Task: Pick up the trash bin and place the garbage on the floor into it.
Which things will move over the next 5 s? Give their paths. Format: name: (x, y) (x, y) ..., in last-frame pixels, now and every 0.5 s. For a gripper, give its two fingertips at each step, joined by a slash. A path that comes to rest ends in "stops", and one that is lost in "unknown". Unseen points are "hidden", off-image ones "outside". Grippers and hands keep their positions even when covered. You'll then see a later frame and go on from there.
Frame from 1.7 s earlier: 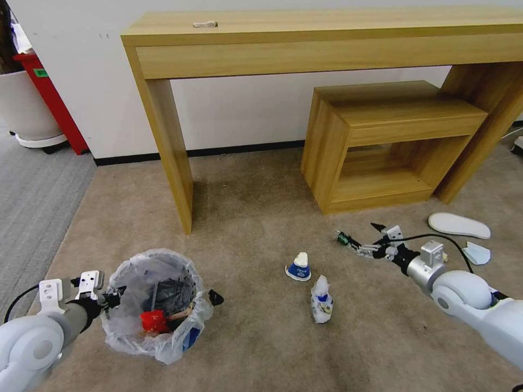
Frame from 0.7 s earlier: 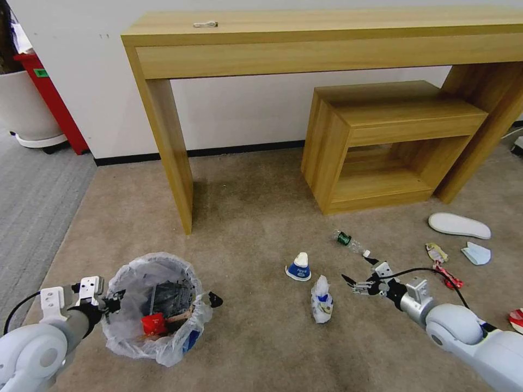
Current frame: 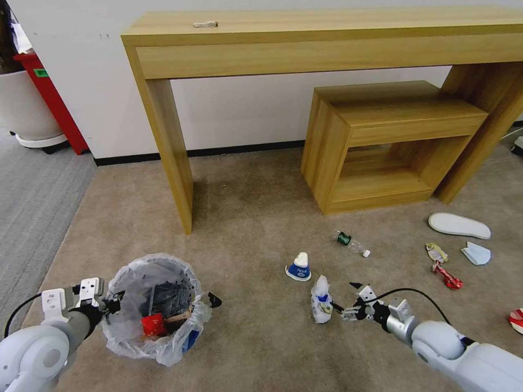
crumpled white plastic bag: (322, 301) (322, 301) (322, 301) (322, 301) (322, 300) (323, 299) (324, 284) (326, 246) (320, 241) (306, 238) (277, 233)
robot's right gripper: (350, 285)/(330, 304) (346, 293)/(325, 312) (336, 292)/(314, 307) (335, 296)/(313, 309) (331, 298)/(319, 305) (325, 303)/(325, 304) (326, 291)/(325, 291) (331, 250)/(331, 250) (324, 243)/(324, 243) (322, 248)/(322, 248) (284, 241)/(284, 241)

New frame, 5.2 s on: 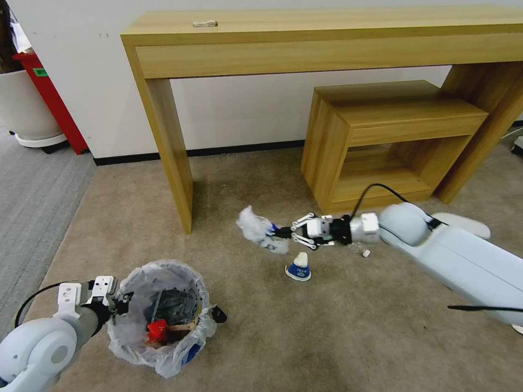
trash bin with white liner: (162, 318) (165, 318) (167, 316) (170, 311) (173, 306) (175, 294) (177, 293) (183, 295) (187, 298) stops
crumpled white plastic bag: (261, 231) (238, 237) (221, 248) (212, 257) (196, 262) (191, 267) (179, 282) (173, 285) (174, 290) (177, 296) (181, 304)
robot's left gripper: (132, 297)/(133, 297) (136, 297)/(137, 297) (136, 299)/(136, 299) (143, 297)/(143, 297) (142, 292)/(142, 292) (142, 280)/(143, 280) (144, 278)/(144, 278) (148, 280)/(149, 280) (157, 285)/(157, 285) stops
robot's right gripper: (270, 235)/(270, 235) (249, 242)/(249, 242) (232, 252)/(232, 253) (220, 262)/(220, 262) (208, 266)/(208, 266) (203, 270)/(203, 270) (191, 286)/(191, 286) (185, 288)/(185, 289) (184, 283)/(184, 283) (186, 272)/(188, 296) (194, 243)/(193, 284)

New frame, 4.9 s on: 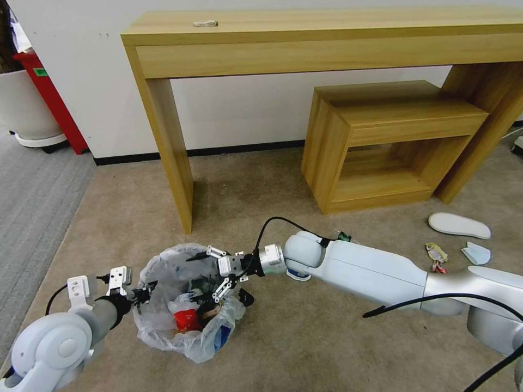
trash bin with white liner: (189, 302) (182, 300) (181, 299) (183, 297) (183, 298) (184, 299) (182, 300) (180, 301) (176, 303) stops
blue and white paper cup: (299, 268) (299, 268) (299, 268) (299, 268) (299, 268) (299, 268) (299, 268) (299, 268) (299, 268) (299, 269) (300, 280)
robot's left gripper: (157, 285)/(157, 285) (148, 286)/(148, 286) (149, 284)/(149, 284) (150, 282)/(150, 282) (151, 283)/(151, 283) (152, 287)/(152, 287) (151, 288)/(151, 288) (149, 289)/(149, 289) (142, 289)/(143, 289) stops
robot's right gripper: (190, 257)/(194, 297) (261, 172)/(240, 196) (337, 172)/(306, 177) (380, 194)/(349, 186) (387, 209)/(361, 198) (399, 225)/(367, 222) (393, 232)/(361, 236) (385, 239)/(354, 246) stops

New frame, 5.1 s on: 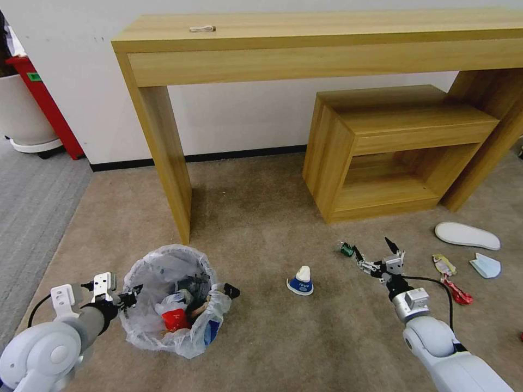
blue and white paper cup: (301, 282) (302, 290) (304, 297) stops
robot's right gripper: (385, 239)/(354, 248) (383, 241)/(352, 249) (379, 242)/(348, 252) (375, 241)/(346, 252) (356, 265)/(333, 280) (352, 282)/(337, 308) (341, 279)/(328, 308) (334, 289)/(324, 314) (327, 291)/(316, 315) (324, 288)/(313, 308) (320, 285)/(309, 305)

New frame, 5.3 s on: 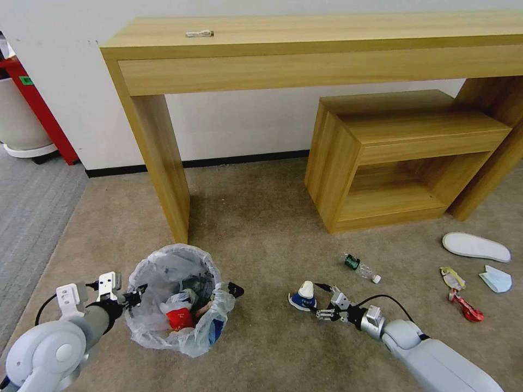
trash bin with white liner: (180, 300) (179, 300) (181, 299) (181, 304) (182, 308) (183, 312) (185, 314) (186, 308) stops
blue and white paper cup: (304, 297) (300, 297) (298, 294) (298, 273) (298, 252) (280, 243) (244, 247) (218, 260) (199, 281) (185, 299) (176, 304)
robot's right gripper: (316, 285)/(305, 305) (306, 289)/(299, 302) (305, 293)/(303, 296) (312, 286)/(312, 287) (311, 252)/(311, 252) (296, 243)/(296, 244) (256, 248)/(256, 248) (227, 262)/(227, 262) (211, 283)/(211, 283) (197, 300)/(197, 300) (189, 304)/(189, 304)

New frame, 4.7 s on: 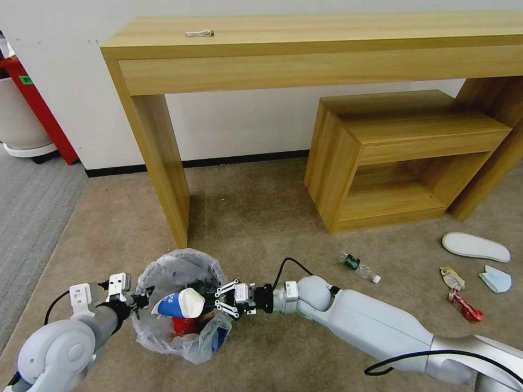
blue and white paper cup: (180, 304) (174, 305) (189, 300) (199, 301) (199, 295) stops
robot's right gripper: (192, 303)/(192, 303) (189, 302)/(188, 308) (199, 284)/(196, 313) (211, 258)/(202, 298) (270, 193)/(248, 219) (341, 168)/(313, 183) (405, 163)/(371, 170) (418, 180)/(383, 186) (419, 218)/(384, 221) (411, 222)/(377, 225) (408, 225)/(375, 228)

